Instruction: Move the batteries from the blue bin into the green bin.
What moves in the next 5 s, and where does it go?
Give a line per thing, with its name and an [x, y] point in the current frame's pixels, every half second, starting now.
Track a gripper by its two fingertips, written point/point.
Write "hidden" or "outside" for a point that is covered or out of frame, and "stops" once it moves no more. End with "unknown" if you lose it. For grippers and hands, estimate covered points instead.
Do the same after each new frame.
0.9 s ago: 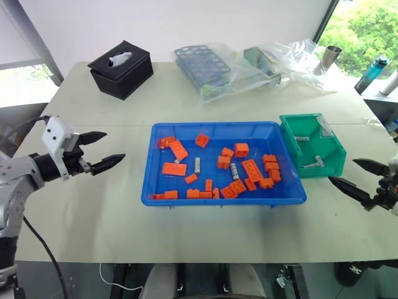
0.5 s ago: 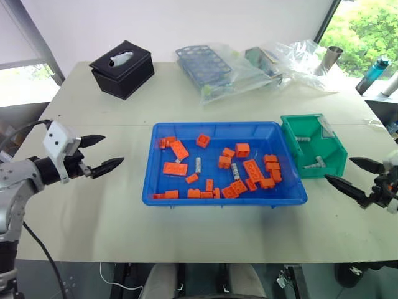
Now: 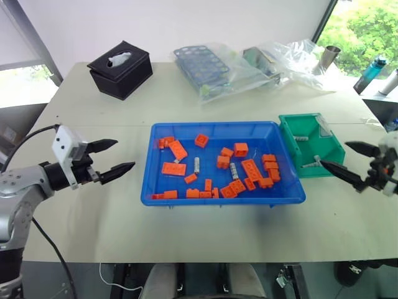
grey battery: [177, 162] [177, 162] [177, 162] [177, 161] [177, 159] [186, 152] [241, 132] [301, 137] hidden [306, 148] [306, 148]
flat orange brick: [174, 168] [174, 168] [174, 168] [174, 164] [174, 148] [173, 147] [177, 150] stops
long orange brick: [178, 149] [178, 149] [178, 149] [177, 146] [172, 137] [182, 139] stops
left gripper: [118, 141]/[136, 163] [127, 143]/[141, 166] [133, 144]/[145, 169] [137, 142]/[149, 168] [137, 142]/[149, 167] [141, 142]/[152, 167] [152, 141]/[163, 167] [156, 138]/[167, 164] stops
right gripper: [345, 143]/[319, 161] [255, 133]/[237, 150] [188, 131]/[178, 148] [175, 147]/[170, 162] [174, 153]/[170, 160] [184, 149]/[181, 153] [240, 129]/[236, 132] [292, 134]/[285, 139] [239, 131]/[218, 146] [202, 151]/[190, 168] [198, 157]/[192, 165]

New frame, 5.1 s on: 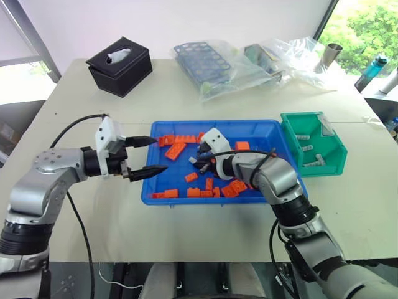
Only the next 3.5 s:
grey battery: [196, 163] [300, 116] [307, 162] hidden hidden hidden hidden [310, 165]
grey battery: hidden [234, 170] [234, 170] [234, 170] [234, 170] [250, 153] [266, 136] [307, 116]
left gripper: [158, 140]/[169, 167] [165, 143]/[175, 171] [172, 140]/[181, 168] stops
right gripper: [197, 159]/[193, 164] [300, 115]/[296, 118] [322, 121]/[300, 126] [261, 158]/[245, 171] [244, 162]/[232, 178] [257, 148]/[248, 160] [271, 134]/[264, 142] [310, 118]/[305, 123]

